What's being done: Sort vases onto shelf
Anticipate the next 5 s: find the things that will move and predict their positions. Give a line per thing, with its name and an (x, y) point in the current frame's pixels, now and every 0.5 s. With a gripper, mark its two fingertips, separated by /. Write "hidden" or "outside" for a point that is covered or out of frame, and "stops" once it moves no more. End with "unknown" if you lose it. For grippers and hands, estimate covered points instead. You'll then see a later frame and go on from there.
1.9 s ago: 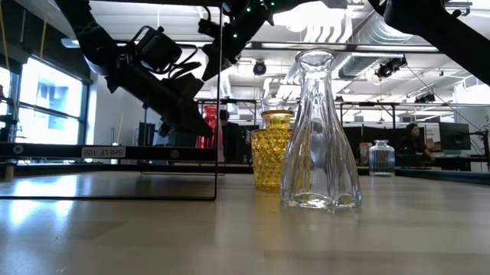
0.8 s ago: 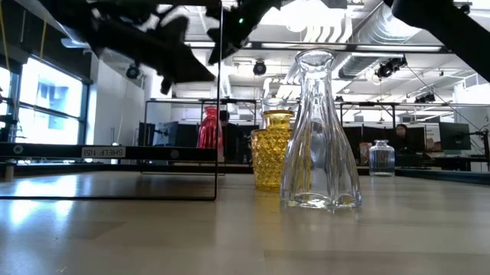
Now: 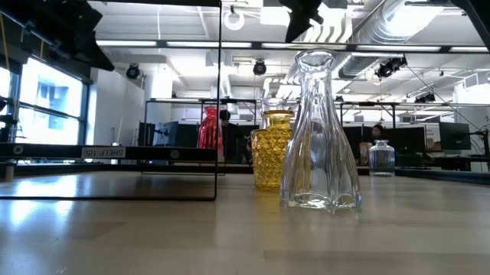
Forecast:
robot's right gripper: (286, 44)/(286, 44) (286, 58)/(286, 58) (283, 49)/(283, 49) (286, 14)/(286, 14) outside (312, 31)/(312, 31) (316, 27)/(316, 27) (319, 26)/(319, 26) (335, 27)/(335, 27) (354, 24)/(354, 24) (335, 43)/(335, 43)

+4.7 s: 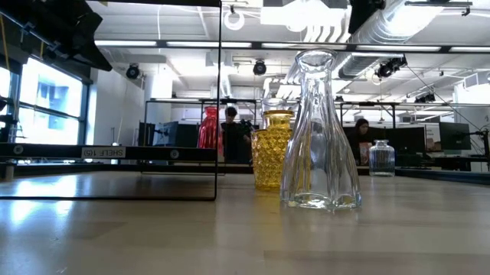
robot's right gripper: (348, 34)/(348, 35) (333, 43)/(333, 43) (334, 42)/(334, 42) (334, 42)/(334, 42) (333, 41)/(333, 41) (325, 23)/(325, 23) (327, 35)/(327, 35) (343, 46)/(343, 46) (349, 50)/(349, 50) (353, 60)/(353, 60) (348, 64)/(348, 64)

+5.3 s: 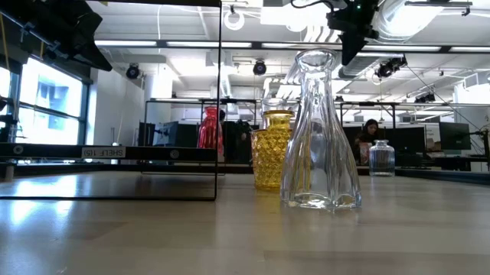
clear tapered glass vase: (273, 141) (273, 141) (273, 141) (273, 141) (273, 141) (273, 141) (273, 141) (273, 141) (270, 139) (250, 114) (220, 88)
robot's right gripper: (342, 66)/(342, 66) (327, 74)/(327, 74) (308, 74)/(308, 74) (288, 54)/(288, 54) (274, 77)/(274, 77) (272, 84)/(274, 91) (267, 98)/(269, 105) (262, 115)/(265, 121) (266, 119)/(267, 120) (255, 79)/(255, 79) (228, 55)/(228, 55)

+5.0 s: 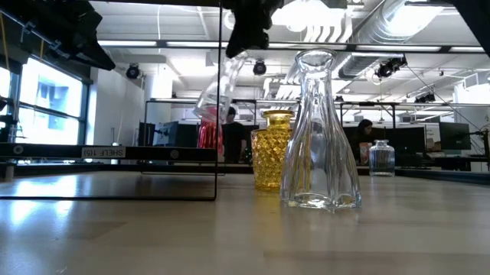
clear tapered glass vase: (220, 88) (209, 105) (206, 112) (204, 116) stops
robot's left gripper: (112, 68)/(115, 67) (113, 68)/(115, 67) (112, 74)/(115, 73) (114, 81)/(116, 79) (134, 90)/(135, 88) (163, 123)/(163, 123) (178, 134)/(178, 134) (184, 142)/(184, 142) (185, 142)/(185, 142) (184, 140)/(184, 140) (169, 125)/(169, 125)
robot's right gripper: (228, 55)/(228, 55) (217, 71)/(217, 71) (215, 77)/(215, 77) (210, 87)/(210, 87) (210, 87)/(210, 87) (210, 87)/(210, 87) (210, 87)/(210, 87) (210, 87)/(210, 87) (203, 81)/(203, 82) (199, 79)/(200, 81) (194, 76)/(195, 78)

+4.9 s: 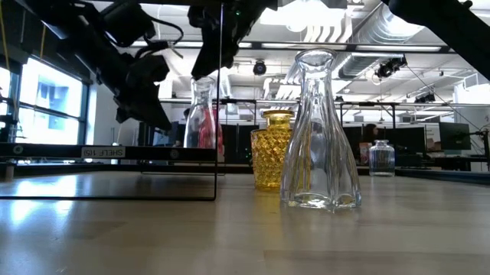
robot's left gripper: (170, 129)/(170, 129) (170, 124)/(170, 124) (184, 128)/(184, 128) (189, 127)/(189, 127) (186, 95)/(186, 95) (154, 44)/(154, 44) (119, 12)/(119, 12) (115, 5)/(115, 5) stops
robot's right gripper: (194, 76)/(195, 78) (196, 76)/(197, 78) (201, 62)/(202, 64) (198, 58)/(199, 61) (207, 40)/(208, 42) (251, 17)/(251, 21) (251, 52)/(254, 56) (242, 49)/(248, 53) (248, 25)/(256, 31) (253, 34)/(260, 39) (278, 56)/(282, 60)

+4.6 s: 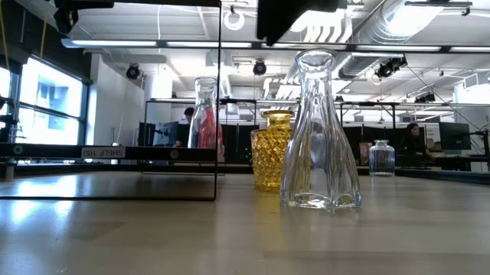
yellow textured glass vase: (278, 151) (276, 151) (273, 151) (274, 151) (277, 152) (280, 152) (281, 152) (273, 141) (246, 96) (227, 83) (217, 97)
robot's right gripper: (264, 42)/(271, 46) (272, 58)/(276, 62) (275, 105)/(279, 108) (258, 114)/(265, 119) (265, 113)/(272, 118) (266, 116)/(272, 120) (272, 131)/(276, 133) (276, 125)/(277, 125) (246, 60)/(247, 61) (224, 49)/(225, 50) (206, 66)/(207, 67)

